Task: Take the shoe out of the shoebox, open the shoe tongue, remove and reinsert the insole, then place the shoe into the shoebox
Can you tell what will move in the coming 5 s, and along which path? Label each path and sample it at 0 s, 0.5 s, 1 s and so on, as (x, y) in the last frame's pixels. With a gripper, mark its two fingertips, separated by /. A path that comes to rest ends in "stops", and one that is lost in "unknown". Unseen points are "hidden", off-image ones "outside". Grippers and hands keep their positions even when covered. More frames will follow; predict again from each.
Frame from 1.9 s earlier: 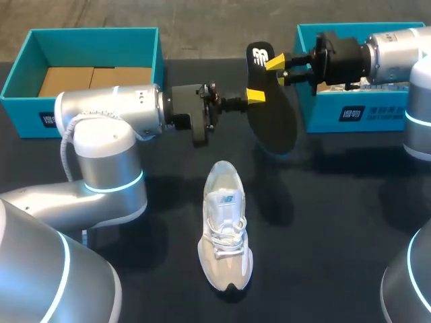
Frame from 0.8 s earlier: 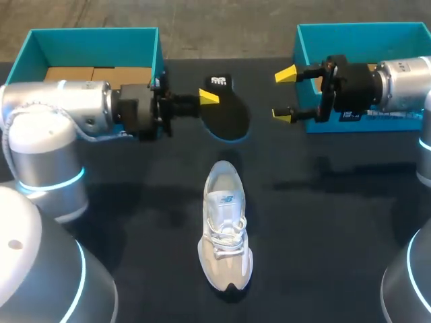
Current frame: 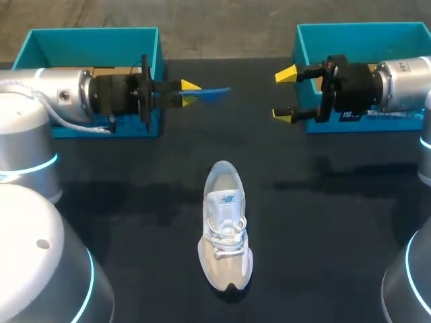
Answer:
black and blue insole: (205, 94) (204, 92) (201, 93) (197, 96) (204, 104) (208, 112) (211, 120) (214, 124) stops
robot's left gripper: (201, 91)/(201, 94) (200, 96)/(200, 98) (195, 91)/(194, 93) (191, 98)/(191, 99) (200, 102)/(199, 102) (203, 107)/(203, 107) (206, 112)/(205, 111) (209, 114)/(208, 113) stops
robot's right gripper: (275, 81)/(273, 112) (275, 81)/(273, 112) (275, 81)/(273, 112) (275, 81)/(273, 112) (275, 81)/(273, 111) (275, 81)/(273, 112) (275, 81)/(273, 111) (275, 81)/(273, 111) (267, 69)/(276, 98) (252, 48)/(276, 76) (229, 36)/(266, 57)

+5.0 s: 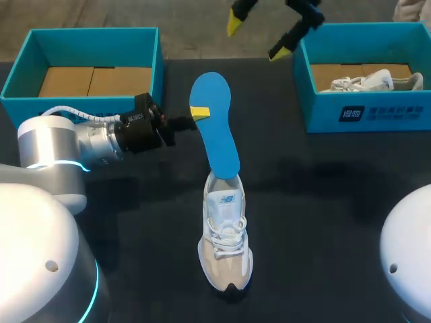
black and blue insole: (215, 123) (215, 123) (215, 123) (215, 123) (215, 123) (215, 123) (215, 123) (215, 123) (215, 123) (215, 122) (204, 102)
robot's left gripper: (209, 113)/(209, 112) (209, 113)/(209, 112) (209, 113)/(209, 112) (209, 113)/(209, 112) (209, 113)/(209, 112) (209, 113)/(209, 112) (209, 113)/(209, 112) (209, 113)/(209, 112) (209, 113)/(209, 112) (209, 113)/(209, 112) (196, 97)/(196, 96)
robot's right gripper: (229, 36)/(266, 57) (206, 37)/(251, 45) (184, 52)/(233, 51) (172, 56)/(220, 53) (186, 44)/(234, 51) (208, 43)/(251, 58) (231, 48)/(265, 69) (239, 64)/(262, 90) (250, 77)/(258, 108) (256, 82)/(255, 114) (257, 79)/(256, 111)

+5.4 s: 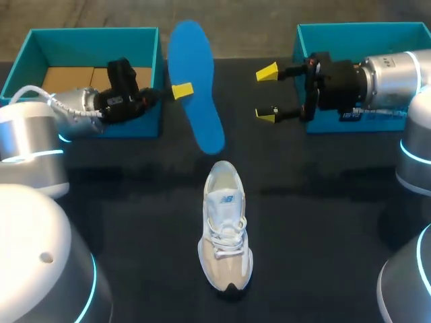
black and blue insole: (195, 85) (186, 74) (184, 69) (178, 71) (182, 83) (185, 85) (190, 85) (197, 85) (202, 87) (205, 90) (209, 91)
robot's left gripper: (191, 86)/(191, 87) (183, 82)/(182, 84) (180, 77)/(180, 79) (176, 73)/(176, 76) (178, 80)/(179, 82) (180, 87)/(180, 88) (187, 84)/(187, 85) (192, 86)/(192, 87) (194, 86)/(194, 88) (199, 90)/(199, 91) (203, 89)/(203, 90)
robot's right gripper: (256, 79)/(256, 111) (256, 79)/(256, 111) (257, 79)/(256, 111) (256, 79)/(256, 111) (256, 79)/(256, 111) (257, 79)/(256, 111) (255, 81)/(255, 111) (233, 94)/(237, 118) (228, 92)/(233, 115) (212, 94)/(218, 110) (211, 100)/(215, 110)

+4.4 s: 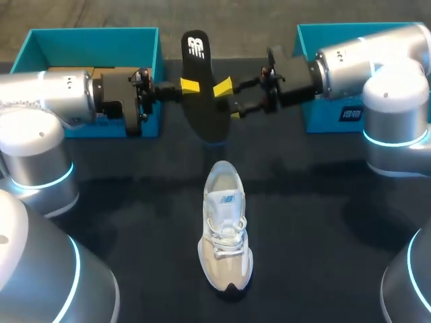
black and blue insole: (205, 90) (208, 91) (211, 92) (212, 94) (213, 96) (215, 100) (219, 104) (229, 105) (236, 108) (235, 114) (231, 120)
robot's left gripper: (198, 88)/(198, 90) (203, 89)/(202, 91) (204, 91)/(204, 92) (207, 92)/(206, 93) (209, 93)/(207, 100) (190, 99)/(180, 122) (179, 103)/(166, 126) (170, 102)/(154, 133) (155, 114)/(140, 151) (153, 114)/(138, 151) (166, 132)/(152, 166)
robot's right gripper: (215, 94)/(221, 112) (211, 99)/(215, 109) (212, 104)/(214, 112) (211, 107)/(213, 111) (212, 109)/(212, 110) (214, 114)/(214, 114) (215, 117)/(216, 118) (228, 118)/(228, 118) (235, 125)/(235, 126) (233, 134)/(233, 134) (231, 137)/(231, 137)

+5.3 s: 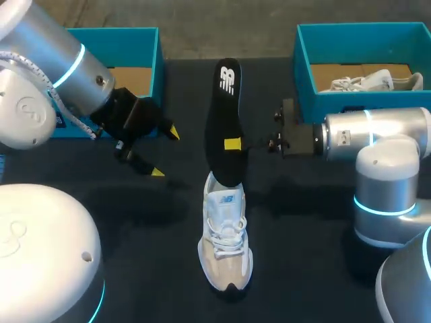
black and blue insole: (226, 124) (224, 127) (222, 131) (221, 130) (223, 126) (214, 124) (214, 129) (210, 133) (209, 135) (211, 141) (212, 140)
robot's left gripper: (174, 141)/(161, 174) (175, 148)/(163, 180) (181, 165)/(167, 195) (185, 164)/(171, 194) (184, 166)/(170, 194) (187, 169)/(175, 196) stops
robot's right gripper: (225, 145)/(225, 145) (222, 149)/(223, 149) (220, 154)/(221, 154) (220, 154)/(220, 154) (221, 151)/(222, 150) (213, 148)/(213, 147) (212, 153)/(212, 152) (209, 156)/(209, 156) (207, 159)/(207, 159) (209, 166)/(209, 166) (210, 170)/(210, 169)

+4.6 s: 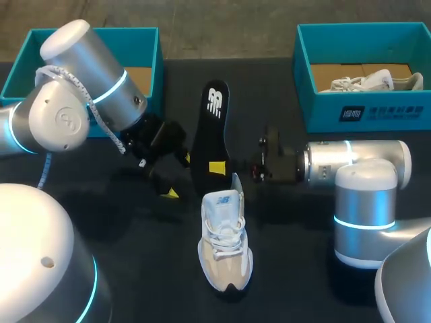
black and blue insole: (211, 142) (212, 139) (212, 137) (213, 134) (213, 132) (215, 132) (220, 132) (223, 132) (224, 135) (225, 137) (226, 140)
robot's right gripper: (209, 167)/(210, 167) (210, 170)/(210, 169) (210, 161)/(210, 161) (210, 161)/(210, 160) (212, 154)/(212, 154) (213, 153)/(213, 153) (217, 153)/(217, 153) (222, 152)/(222, 152) (222, 154)/(222, 154) (222, 157)/(222, 157) (223, 160)/(223, 159)

